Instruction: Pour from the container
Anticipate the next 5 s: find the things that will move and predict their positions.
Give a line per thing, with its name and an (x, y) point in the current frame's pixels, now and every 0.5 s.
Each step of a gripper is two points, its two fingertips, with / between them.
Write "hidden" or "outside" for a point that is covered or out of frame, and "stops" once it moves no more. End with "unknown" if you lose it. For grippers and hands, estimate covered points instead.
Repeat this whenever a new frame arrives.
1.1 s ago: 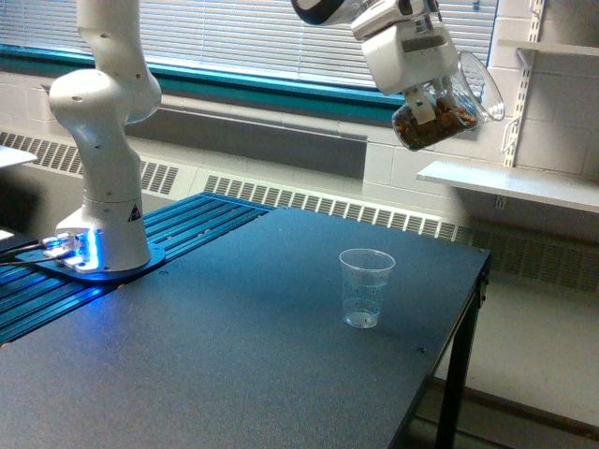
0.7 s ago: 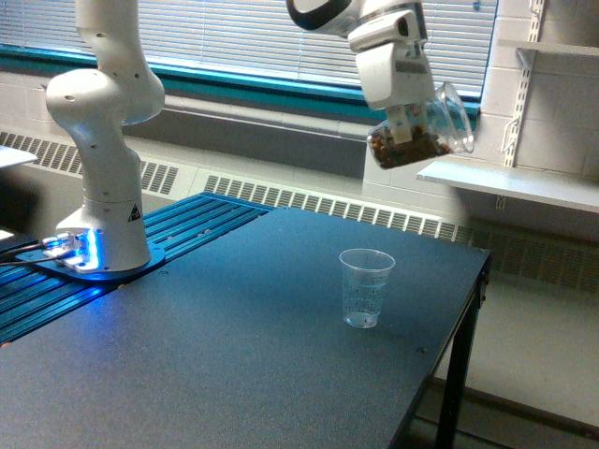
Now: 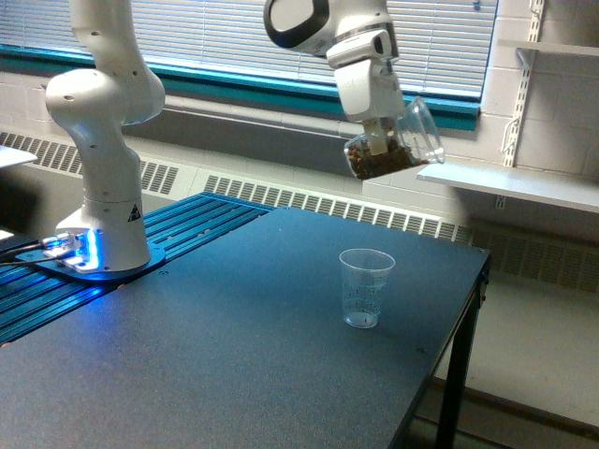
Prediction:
clear plastic container: (396, 141) (375, 153) (350, 173) (335, 187) (327, 197) (320, 205) (320, 206) (321, 206) (321, 206) (322, 201) (324, 196)
brown pieces and liquid: (379, 162) (360, 171) (337, 190) (324, 203) (317, 211) (312, 219) (316, 222) (321, 225) (330, 243) (348, 281) (364, 307)
gripper: (389, 153)/(390, 152) (369, 163)/(370, 163) (344, 183)/(345, 183) (329, 195)/(329, 194) (322, 203)/(322, 203) (316, 211)/(316, 211) (319, 212)/(319, 212) (317, 212)/(316, 212) (316, 209)/(316, 209) (317, 204)/(316, 204) (318, 196)/(317, 196)

